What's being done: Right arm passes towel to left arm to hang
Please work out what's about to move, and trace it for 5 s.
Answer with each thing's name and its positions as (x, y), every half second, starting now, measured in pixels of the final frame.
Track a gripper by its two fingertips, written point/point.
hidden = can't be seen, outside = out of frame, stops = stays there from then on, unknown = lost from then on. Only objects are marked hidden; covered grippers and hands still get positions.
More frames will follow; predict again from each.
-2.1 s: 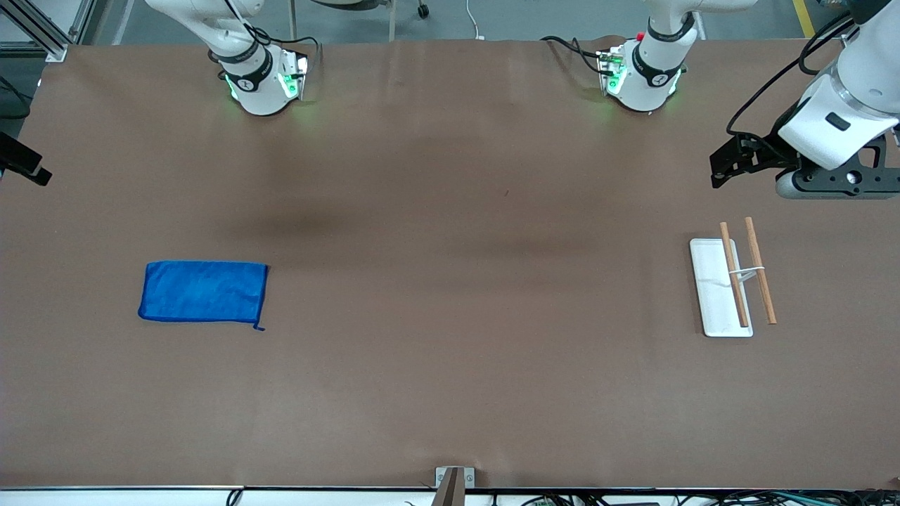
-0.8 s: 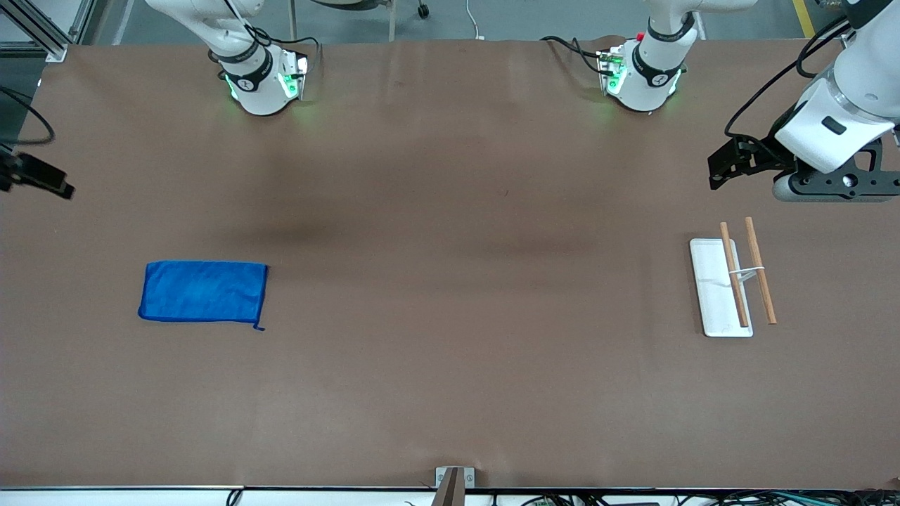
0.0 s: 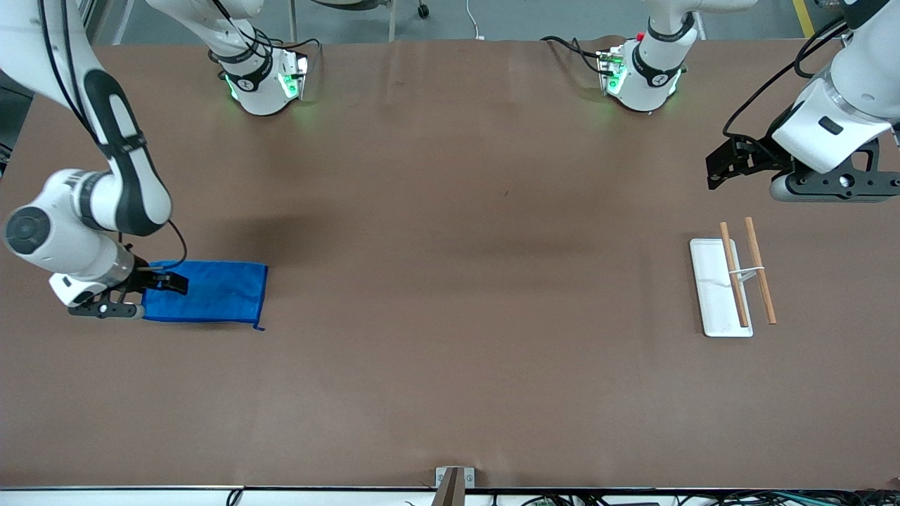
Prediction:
blue towel: (204, 292) (203, 294) (202, 296) (197, 295) (189, 291) (243, 280) (335, 265) (409, 246) (430, 232) (440, 225) (439, 225)
robot's left gripper: (711, 185)/(770, 186) (711, 185)/(770, 186) (711, 185)/(770, 186) (711, 185)/(770, 186) (706, 183)/(763, 185) (682, 173)/(732, 181) (674, 175)/(725, 185) (606, 192)/(648, 203) (535, 200)/(563, 211) (493, 199)/(506, 208) (473, 210)/(473, 225)
robot's right gripper: (139, 289)/(179, 290) (163, 293)/(198, 294) (179, 295)/(198, 294) (178, 295)/(181, 295) (162, 288)/(165, 288) (226, 279)/(228, 278) (321, 266)/(322, 265) (397, 242)/(398, 241) (421, 230)/(422, 230) (437, 221)/(437, 221) (439, 220)/(439, 220)

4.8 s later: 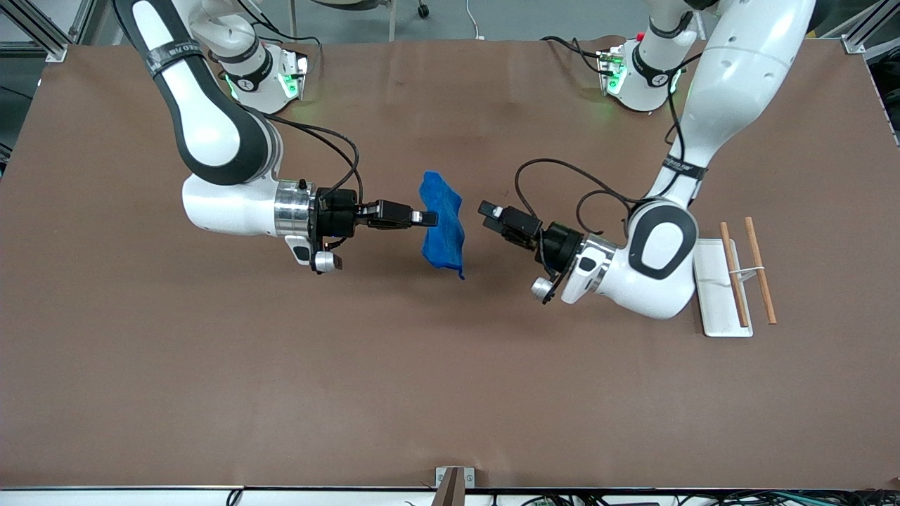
blue towel: (442, 224) (436, 226) (441, 224) (436, 225) (436, 225) (444, 239) (485, 252) (528, 268) (556, 287) (577, 270) (572, 269)
robot's left gripper: (480, 206)/(484, 218) (457, 219)/(454, 237) (450, 236)/(442, 251) (441, 238)/(436, 247) (437, 238)/(436, 240) (442, 238)/(442, 239) (484, 250)/(484, 251) (530, 252)/(531, 253) (575, 242)/(576, 243) (605, 226)/(606, 226) (593, 220)/(594, 221)
robot's right gripper: (439, 220)/(439, 219) (438, 223)/(439, 223) (444, 221)/(445, 220) (443, 222)/(444, 222) (443, 223)/(443, 223) (437, 233)/(439, 231) (355, 268)/(373, 262) (231, 279)/(265, 272) (104, 261)/(149, 262) (36, 197)/(86, 202) outside/(28, 165)

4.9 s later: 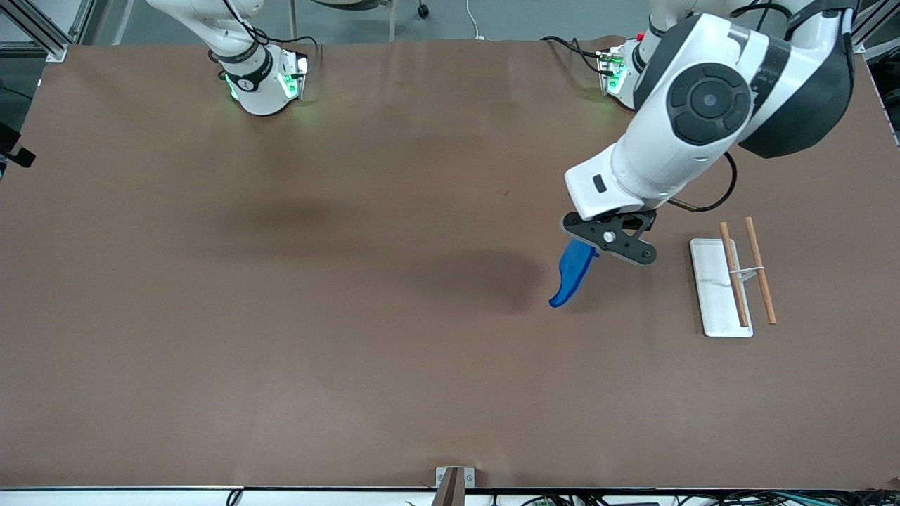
blue towel: (572, 270) (571, 267) (648, 254) (699, 253) (739, 256) (775, 259) (768, 265) (771, 288) (757, 286) (743, 283) (737, 282)
robot's left gripper: (595, 221)/(597, 221) (610, 223)/(611, 223) (683, 210)/(684, 210) (728, 219)/(730, 219) (779, 224)/(780, 224) (814, 225)/(816, 225) (814, 230)/(815, 231) (841, 261)/(842, 261) (853, 259)/(854, 259) (842, 247)/(849, 248) (842, 269)/(881, 273)

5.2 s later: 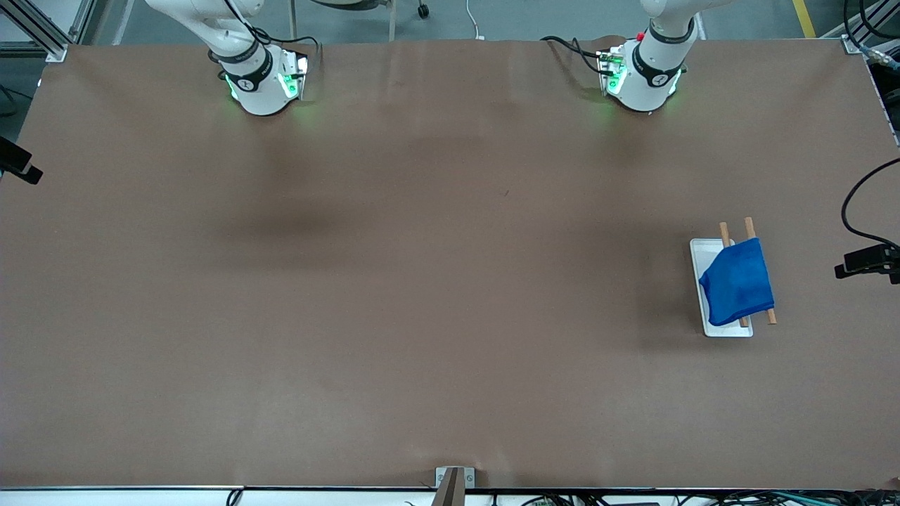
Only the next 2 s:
robot's left gripper: (840, 273)/(890, 278) (825, 235)/(887, 241) (785, 175)/(851, 182) (761, 184)/(824, 190) (750, 175)/(812, 178)

